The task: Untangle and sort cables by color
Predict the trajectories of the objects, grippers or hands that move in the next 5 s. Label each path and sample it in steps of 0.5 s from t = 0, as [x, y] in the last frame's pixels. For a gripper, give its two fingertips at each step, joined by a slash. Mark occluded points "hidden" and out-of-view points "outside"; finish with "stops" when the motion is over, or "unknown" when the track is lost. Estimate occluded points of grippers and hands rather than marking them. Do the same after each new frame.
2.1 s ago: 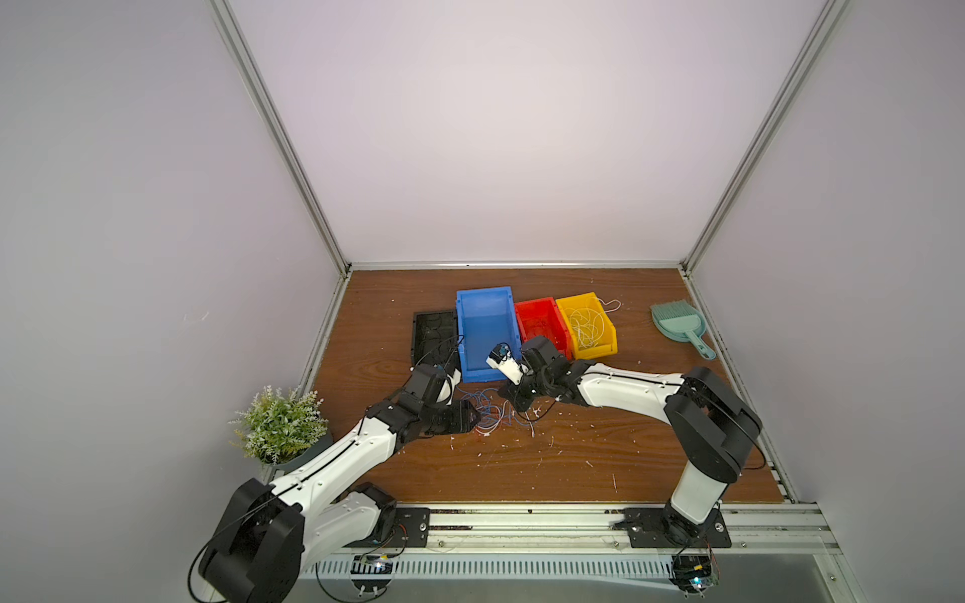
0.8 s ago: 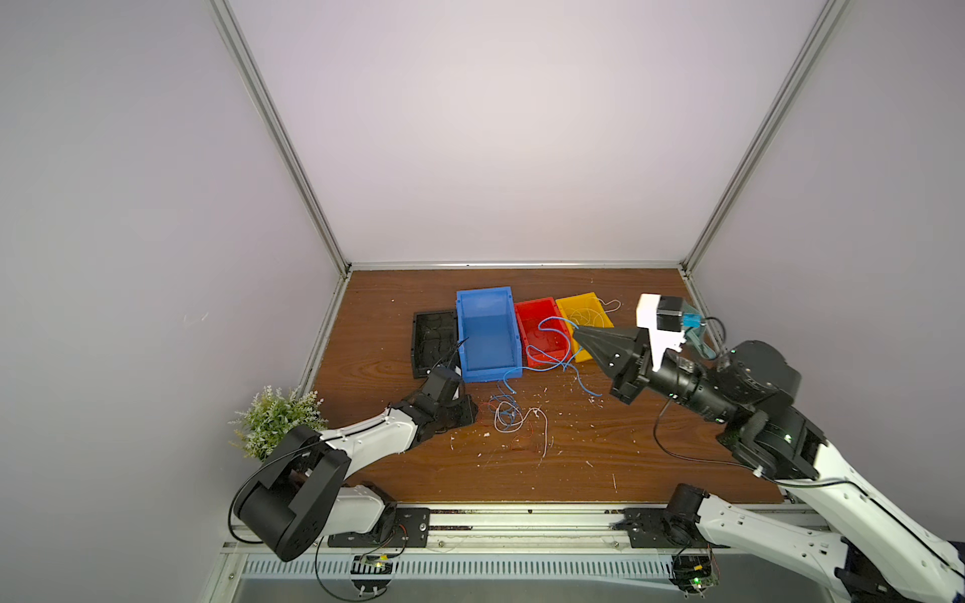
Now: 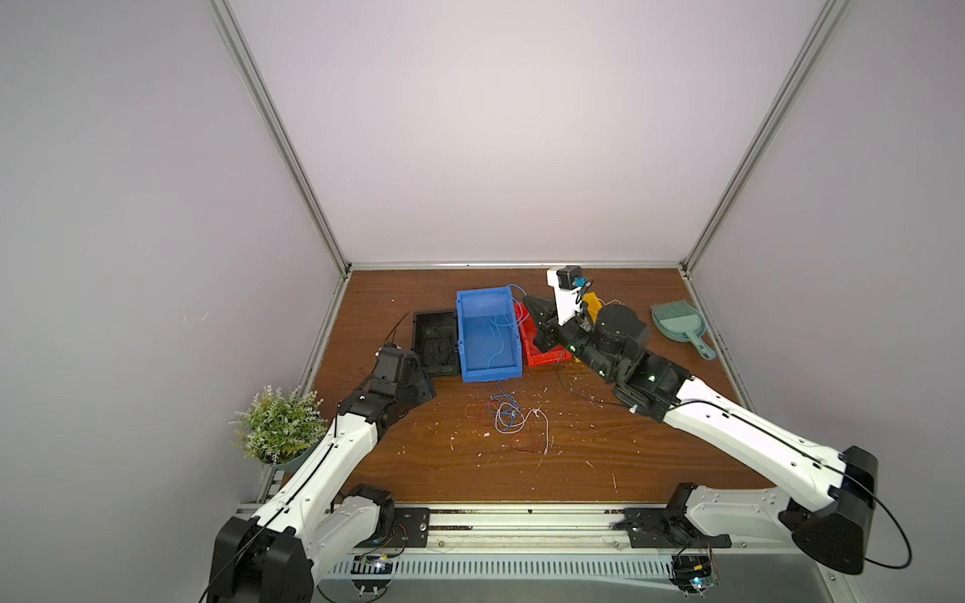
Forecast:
blue cable: [499, 323] [488, 340] [487, 348] stops
blue cable: [507, 409] [507, 409] [507, 409] [507, 409] [508, 407] [513, 396] [518, 386] [524, 381] [536, 395] stops
white cable: [520, 422] [520, 422] [520, 422] [520, 422] [521, 421] [526, 413] [531, 406] [537, 402] [544, 415] [545, 422] [540, 425]
red cable: [488, 410] [488, 410] [488, 410] [488, 410] [490, 410] [496, 409] [502, 409] [508, 410] [517, 418] [519, 424] [517, 429]
robot's left gripper: [414, 392]/[433, 382] [408, 399]/[429, 388] [435, 409]/[453, 402] [455, 416]/[473, 411] [456, 414]/[474, 409] [459, 417]/[476, 411] [461, 414]/[478, 408] [472, 411]/[488, 407] [501, 388]/[515, 394] [514, 393]/[524, 410] [526, 405]/[529, 428]
robot's right gripper: [527, 298]/[527, 298] [504, 305]/[504, 305] [494, 320]/[511, 314] [520, 389]/[535, 378] [516, 405]/[530, 400] [509, 401]/[513, 401] [514, 381]/[514, 381] [545, 359]/[545, 359] [550, 382]/[550, 382] [549, 373]/[549, 373] [537, 379]/[537, 379]

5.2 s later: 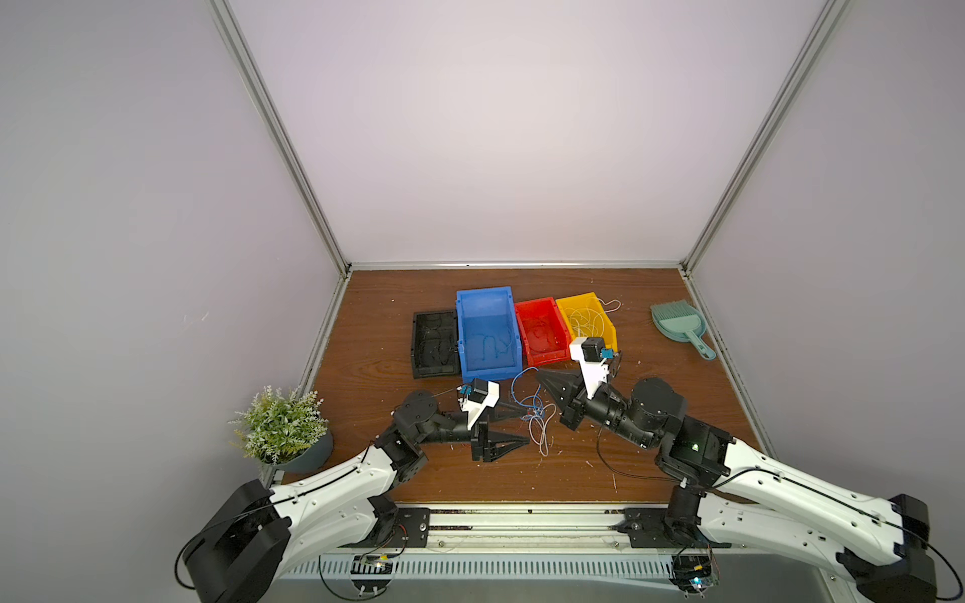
blue cable: [531, 396] [538, 366] [545, 335] [552, 305] [521, 319] [490, 333] [490, 340] [490, 347] stops
white cable: [538, 427] [521, 419] [503, 412] [485, 404] [460, 385] [434, 366] [441, 364] [447, 363] [469, 364] [487, 361] [492, 359]
red cable: [516, 431] [503, 430] [490, 429] [477, 428] [463, 424] [449, 419] [451, 420] [453, 422] [466, 422] [478, 422] [482, 422]
robot's left gripper: [525, 414]/[527, 440] [523, 405]/[528, 426] [513, 398]/[513, 398] [487, 398]/[487, 398] [455, 372]/[455, 372] [437, 365]/[437, 365] [437, 355]/[437, 355] [448, 358]/[448, 358] [475, 362]/[475, 362] [498, 358]/[498, 358] [505, 358]/[505, 358]
robot's right gripper: [538, 375]/[538, 375] [527, 355]/[527, 355] [530, 324]/[530, 324] [579, 267]/[579, 267] [520, 277]/[520, 277] [494, 296]/[494, 296] [498, 311]/[499, 311] [494, 309]/[508, 309] [507, 313]/[524, 306] [516, 418]/[518, 388] [487, 421]/[488, 397]

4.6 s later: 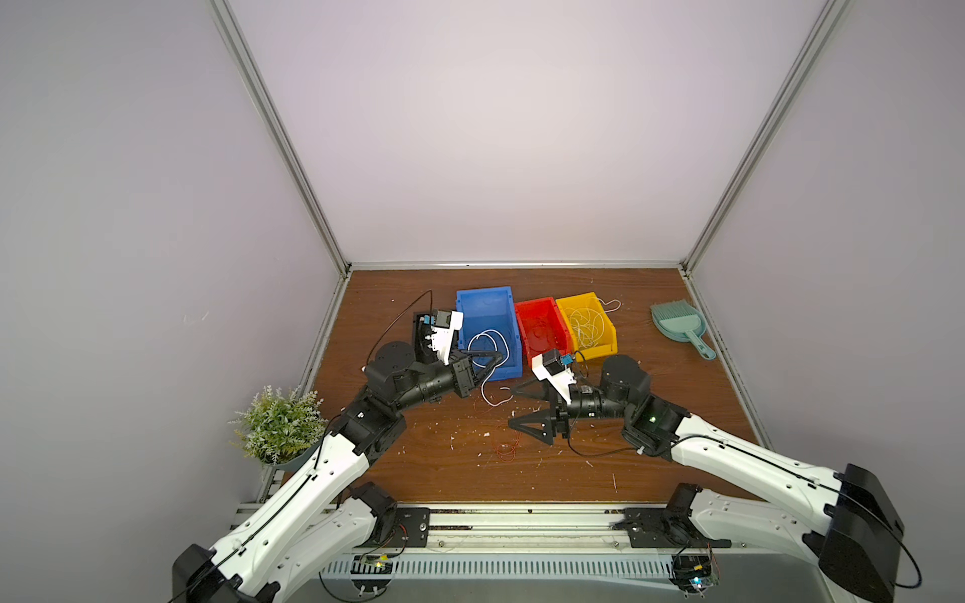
white cable: [490, 360] [493, 359] [530, 340] [566, 322] [587, 313] [586, 319] [584, 325] stops
red cable: [480, 422] [482, 422] [482, 422] [482, 422] [482, 422] [482, 422] [482, 422] [482, 422] [482, 422] [482, 398] [482, 357]
robot's left gripper: [500, 356]/[500, 356] [506, 358]/[506, 358] [508, 360]/[510, 361] [508, 369]/[515, 370] [492, 408]/[508, 410] [484, 417]/[502, 419] [481, 416]/[500, 418] [443, 398]/[462, 389] [406, 411]/[432, 386] stops
robot's right gripper: [511, 424]/[512, 394] [486, 410]/[487, 395] [507, 377]/[507, 377] [575, 327]/[575, 327] [579, 315]/[579, 315] [571, 317]/[571, 317] [582, 308]/[592, 310] [533, 386]/[548, 374] [500, 429]/[504, 401] [486, 413]/[485, 399] [487, 399]/[487, 399]

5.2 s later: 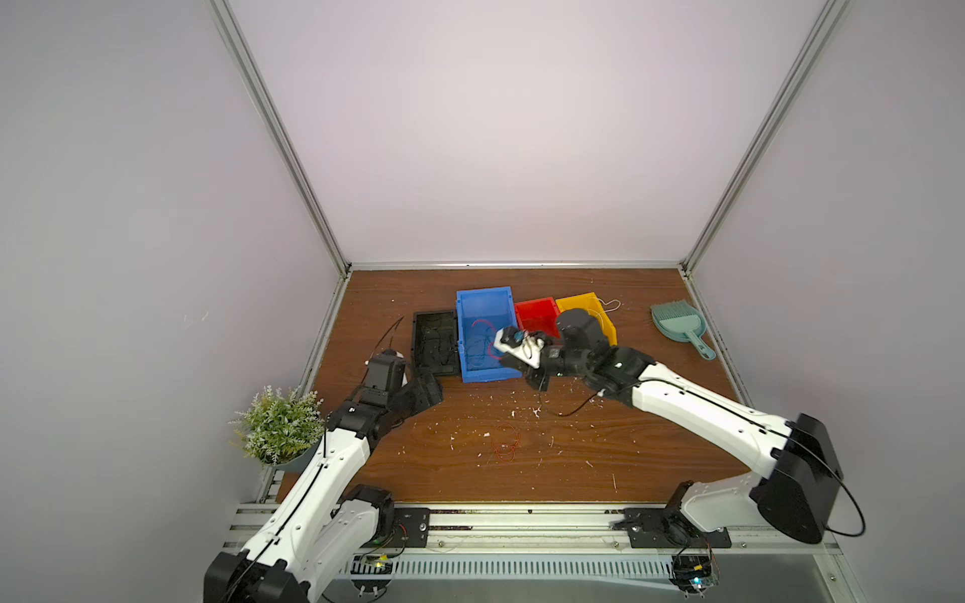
red cable: [482, 341] [511, 339] [540, 338] stops
red cable: [513, 443] [513, 443] [513, 443] [513, 443] [513, 443] [513, 443] [532, 384] [544, 341] stops
robot's left gripper: [412, 402]/[442, 385] [450, 410]/[480, 406] [457, 409]/[486, 408] [417, 392]/[445, 374] [404, 395]/[429, 371] [404, 399]/[430, 375] [416, 395]/[444, 378] [411, 382]/[441, 369] [393, 380]/[425, 364] [388, 376]/[426, 376] [382, 359]/[421, 360]
robot's right gripper: [503, 359]/[503, 359] [541, 342]/[541, 342] [533, 328]/[540, 325] [517, 418]/[526, 401] [518, 457]/[522, 435] [507, 442]/[507, 442] [525, 370]/[525, 370] [543, 318]/[543, 318] [539, 313]/[556, 305] [609, 366]/[649, 358] [637, 369]/[676, 370]

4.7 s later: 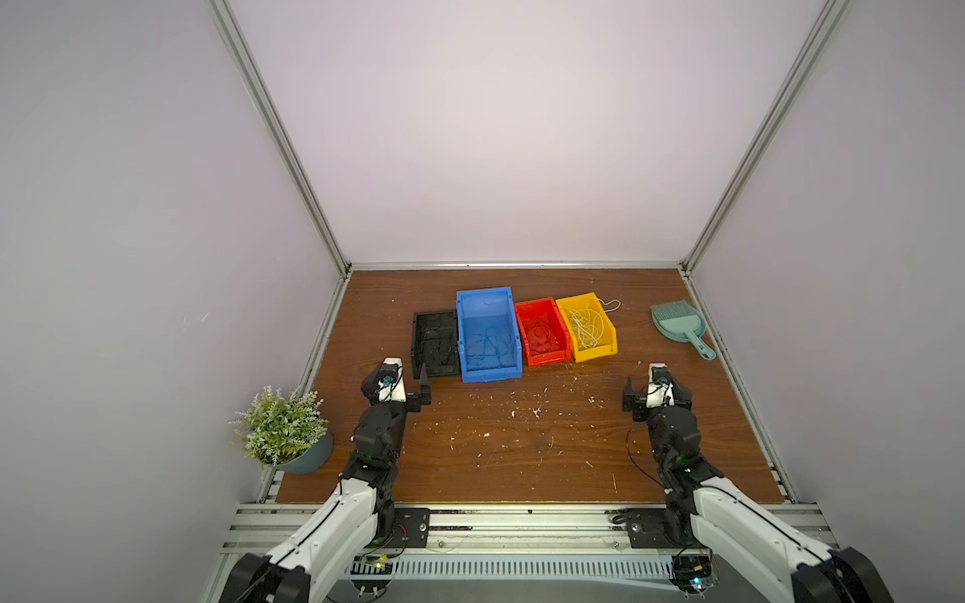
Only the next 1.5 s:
robot's right gripper: [629, 378]/[669, 378] [632, 359]/[671, 359] [624, 350]/[660, 349] [623, 350]/[660, 348]

